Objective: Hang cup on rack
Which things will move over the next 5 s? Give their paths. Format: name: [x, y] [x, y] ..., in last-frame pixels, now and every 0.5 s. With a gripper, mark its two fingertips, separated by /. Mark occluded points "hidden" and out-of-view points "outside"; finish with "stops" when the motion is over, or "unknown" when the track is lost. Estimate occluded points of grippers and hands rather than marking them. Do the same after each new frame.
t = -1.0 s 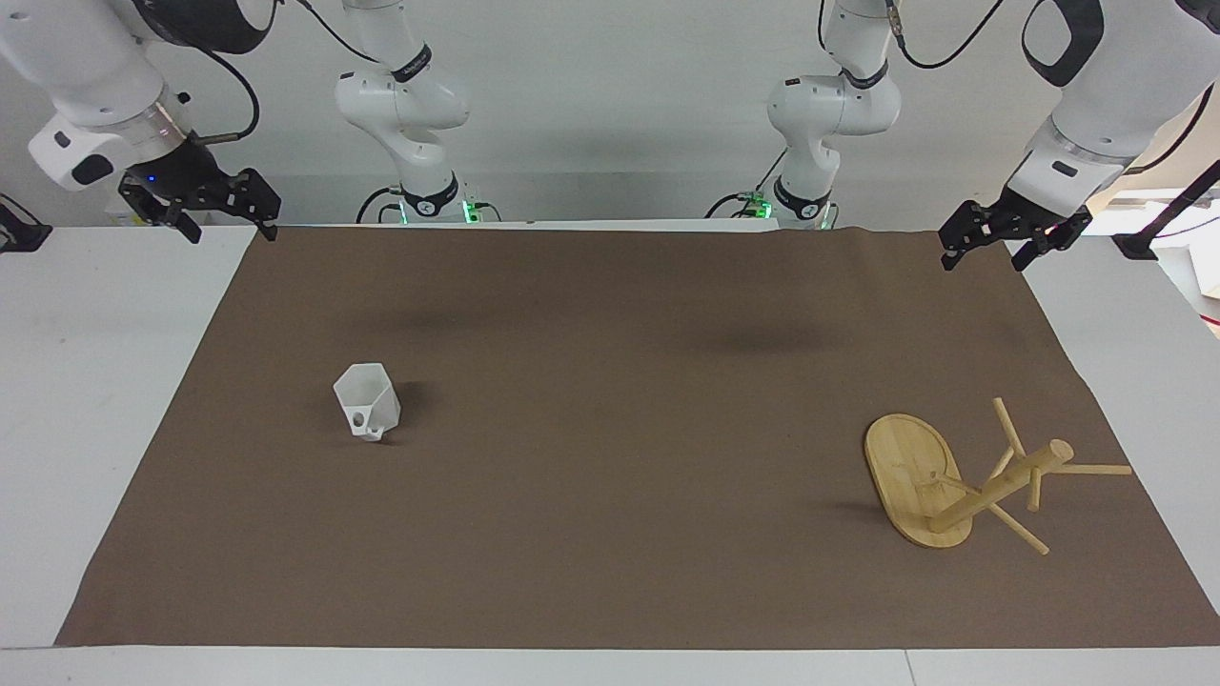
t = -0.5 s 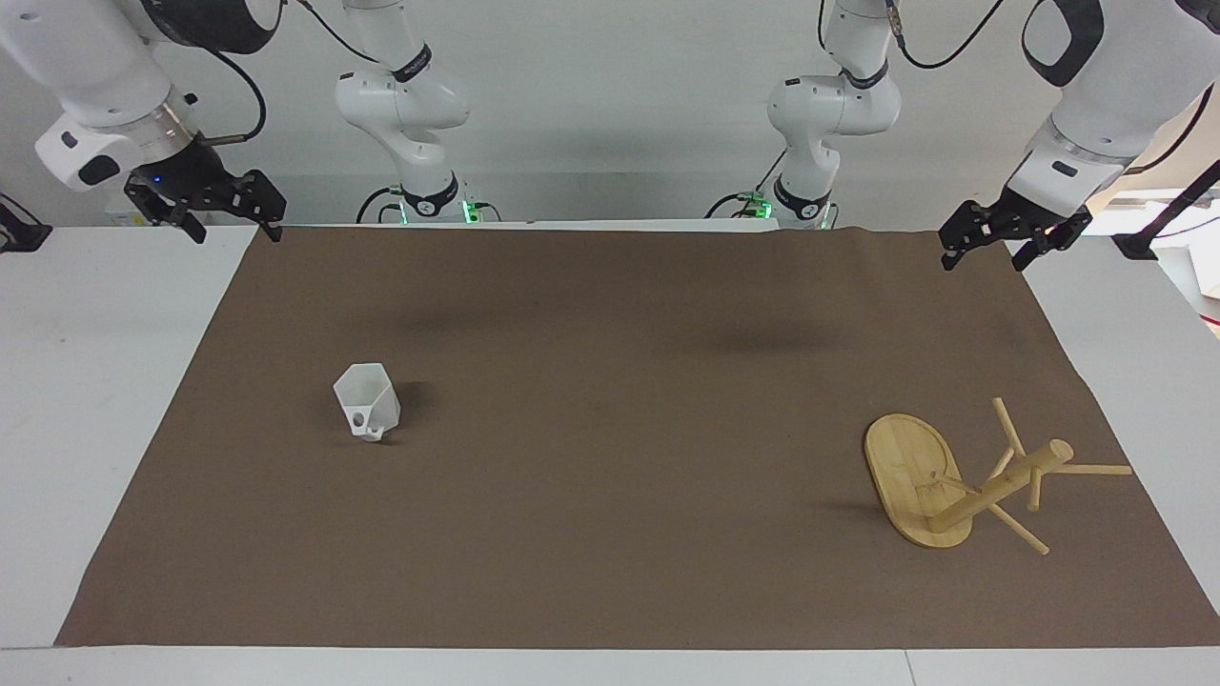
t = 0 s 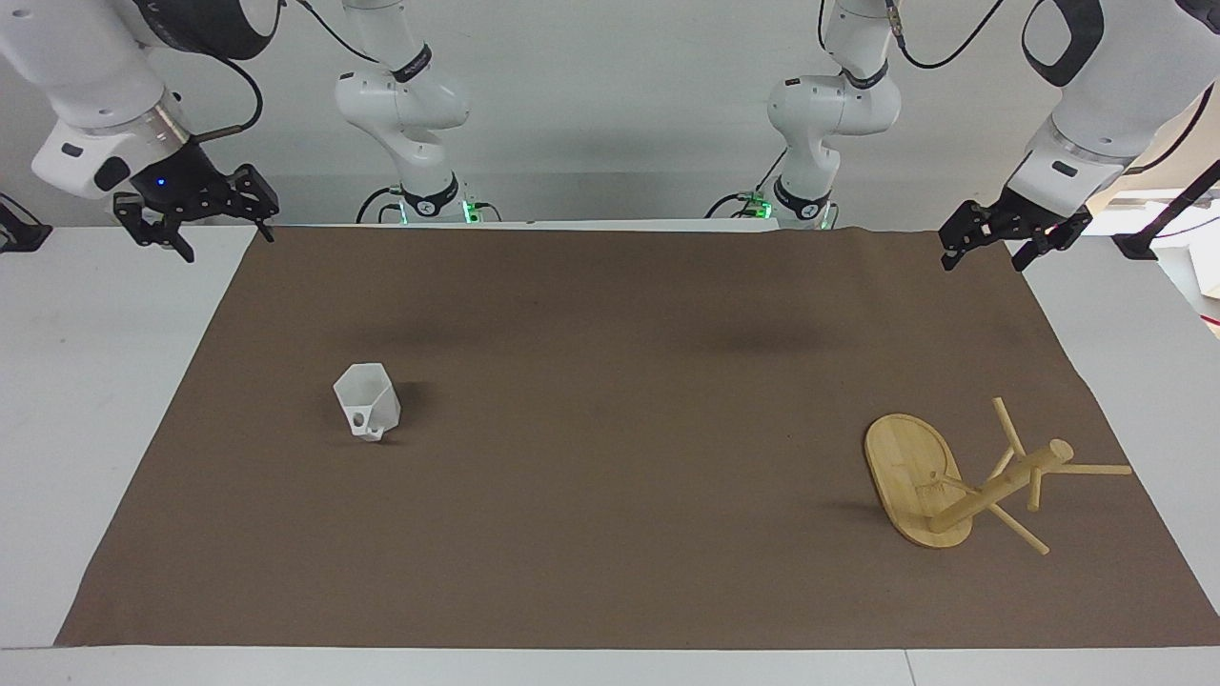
white hexagonal cup: [368, 402] [368, 402] [368, 402] [368, 402] [368, 402] [368, 402] [369, 399] [393, 395] [466, 400] [623, 388] [666, 376]
robot's left gripper: [950, 265]/[1016, 264] [950, 265]/[1016, 264] [950, 265]/[1016, 264] [950, 265]/[1016, 264] [950, 265]/[1016, 264] [950, 265]/[1016, 264] [948, 265]/[1014, 265] [944, 265]/[1010, 265] [918, 283]/[987, 284] [756, 315]/[820, 312] [686, 349]/[748, 345]
robot's right gripper: [194, 256]/[267, 237] [189, 341]/[235, 289] [228, 406]/[253, 352] [305, 430]/[318, 381] [346, 425]/[353, 377] [360, 426]/[366, 379] [380, 426]/[384, 380] [393, 417]/[397, 381] [479, 431]/[481, 389] [642, 416]/[642, 372] [676, 406]/[677, 362]

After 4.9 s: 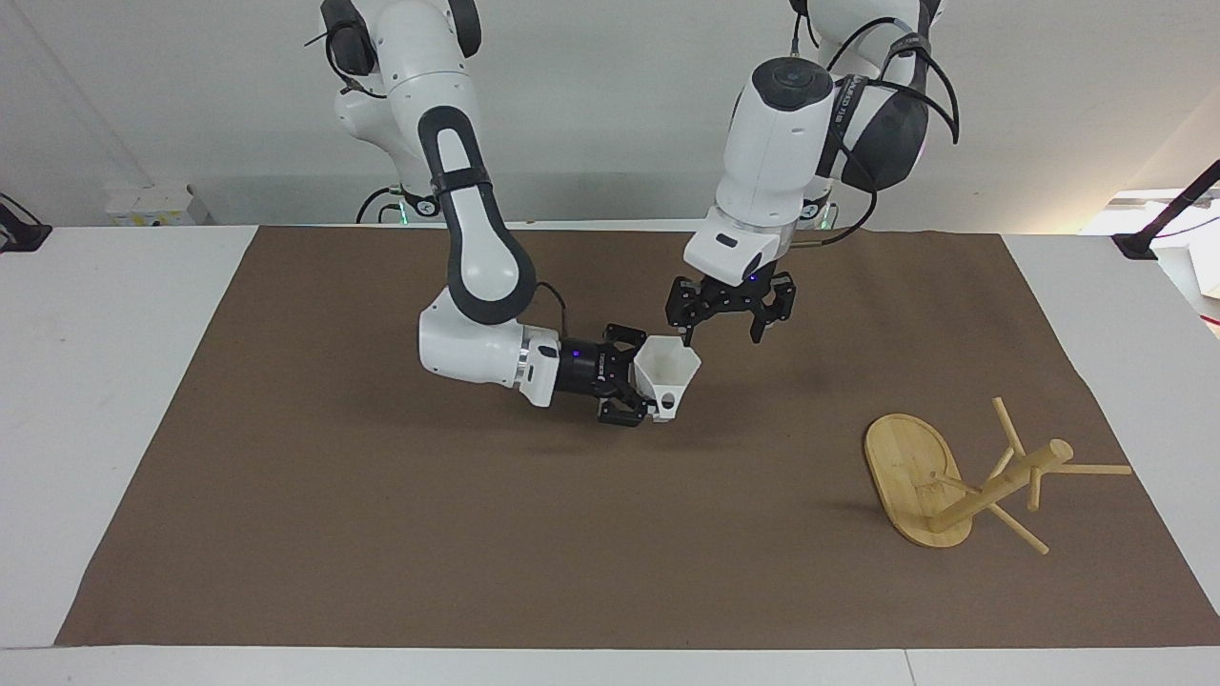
white hexagonal cup: [665, 375] [669, 377] [668, 378] [665, 381] [688, 396] [783, 445] [842, 453] [874, 447] [902, 457] [921, 471] [938, 509]
robot's left gripper: [689, 344]/[752, 340] [683, 360]/[729, 355] [683, 357]/[691, 356] [686, 361]/[689, 360] [707, 373]/[710, 372] [805, 415]/[806, 414] [855, 434]/[857, 434] [890, 419]/[891, 418] [915, 430]/[916, 430] [931, 436]/[932, 435] [942, 433]/[960, 423]
robot's right gripper: [674, 406]/[674, 362] [678, 405]/[679, 361] [678, 405]/[678, 361] [668, 414]/[670, 359] [600, 431]/[607, 376] [421, 438]/[433, 384] [305, 439]/[338, 387] [248, 377]/[307, 337] [215, 250]/[284, 240] [210, 216]/[282, 211] [216, 231]/[287, 226]

